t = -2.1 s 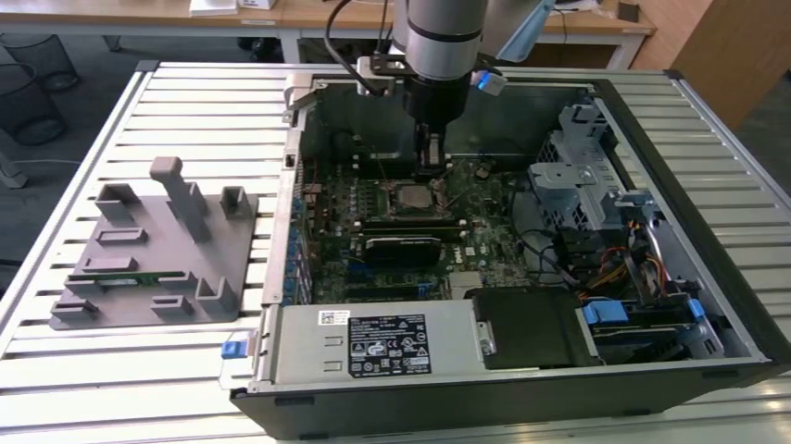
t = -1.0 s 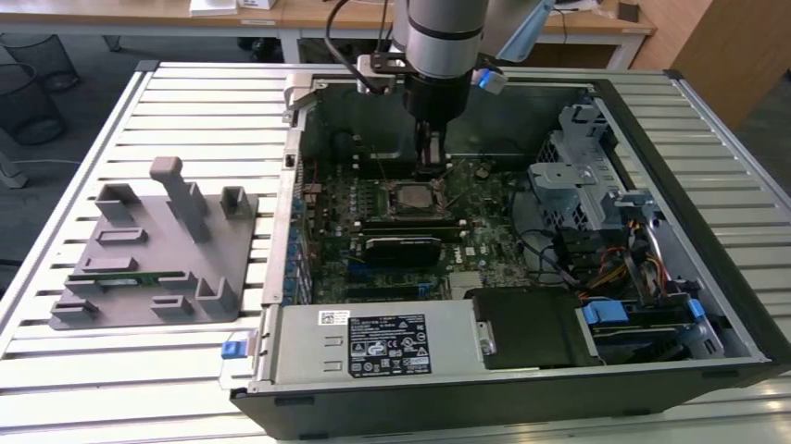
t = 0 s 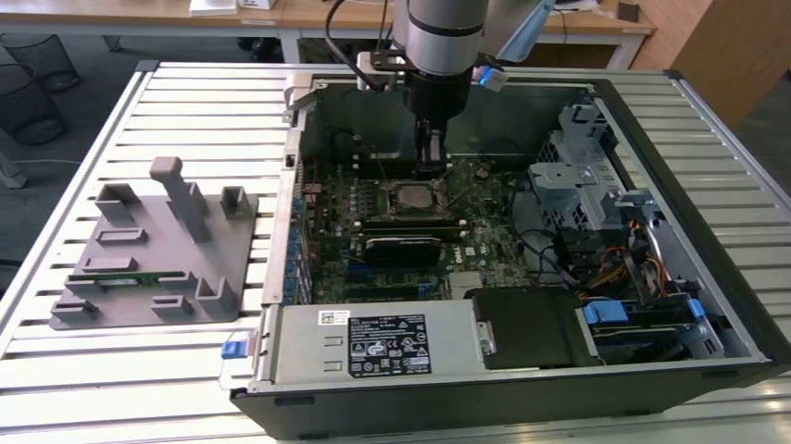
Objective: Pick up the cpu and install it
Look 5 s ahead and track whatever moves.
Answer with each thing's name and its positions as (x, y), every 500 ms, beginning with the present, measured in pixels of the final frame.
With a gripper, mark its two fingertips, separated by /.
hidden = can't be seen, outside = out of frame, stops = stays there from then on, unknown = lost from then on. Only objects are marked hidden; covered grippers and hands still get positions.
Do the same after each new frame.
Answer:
gripper: (420, 183)/(421, 184) (421, 182)/(421, 183) (421, 182)/(421, 182) (421, 180)/(421, 180) (421, 177)/(421, 178) (421, 176)/(422, 177) (422, 178)/(422, 178) (422, 178)/(422, 179) (431, 178)/(431, 179) (433, 172)/(433, 172) (442, 170)/(442, 170)

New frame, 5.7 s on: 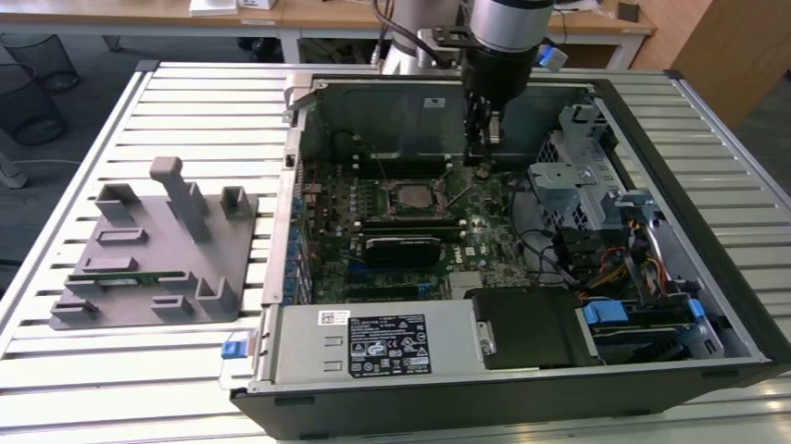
metal CPU socket lever: (459, 196) (459, 196) (459, 196) (458, 196) (457, 195) (455, 194) (451, 192) (448, 191) (444, 190) (441, 190) (438, 190)
gripper: (465, 170)/(465, 170) (480, 170)/(480, 170) (483, 173)/(483, 174) (481, 178)/(482, 178) (475, 182)/(475, 182) (465, 183)/(465, 184) (456, 184)/(456, 184) (452, 184)/(452, 184) (451, 184)/(451, 185) (449, 184)/(450, 185) (445, 185)/(445, 185)

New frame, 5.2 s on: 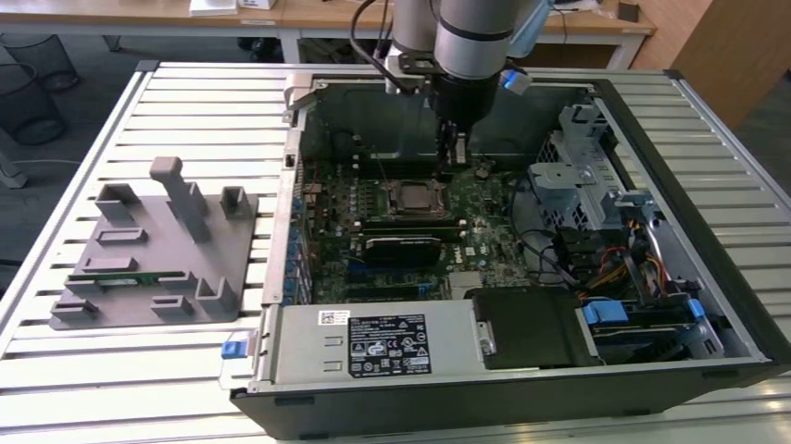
metal CPU socket lever: (436, 190) (433, 192) (429, 194) (426, 196) (423, 198) (420, 202) (418, 205) stops
gripper: (442, 185)/(442, 185) (432, 187)/(433, 188) (423, 190)/(423, 190) (421, 191)/(421, 191) (415, 193)/(415, 194) (406, 197)/(406, 197) (402, 200)/(402, 200) stops

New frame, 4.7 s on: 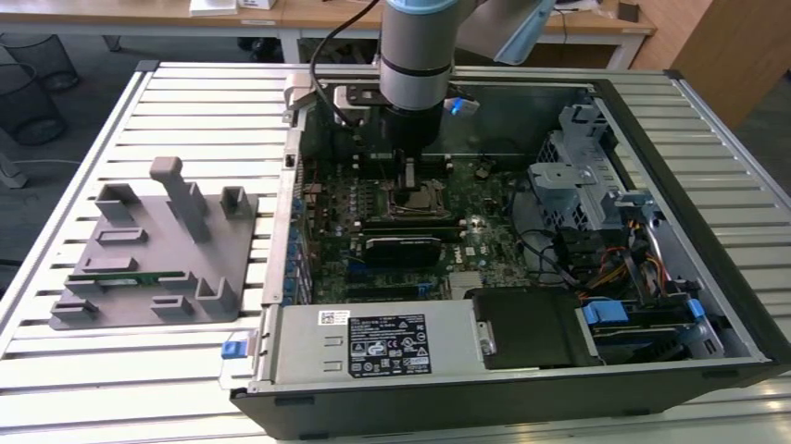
gripper: (399, 204)/(399, 204) (400, 200)/(400, 200) (401, 200)/(401, 201) (405, 200)/(405, 201) (407, 200)/(407, 201) (408, 200)/(408, 201) (408, 200)/(408, 201) (408, 200)/(408, 200) (409, 197)/(409, 197) (409, 192)/(409, 192) (410, 182)/(410, 182)

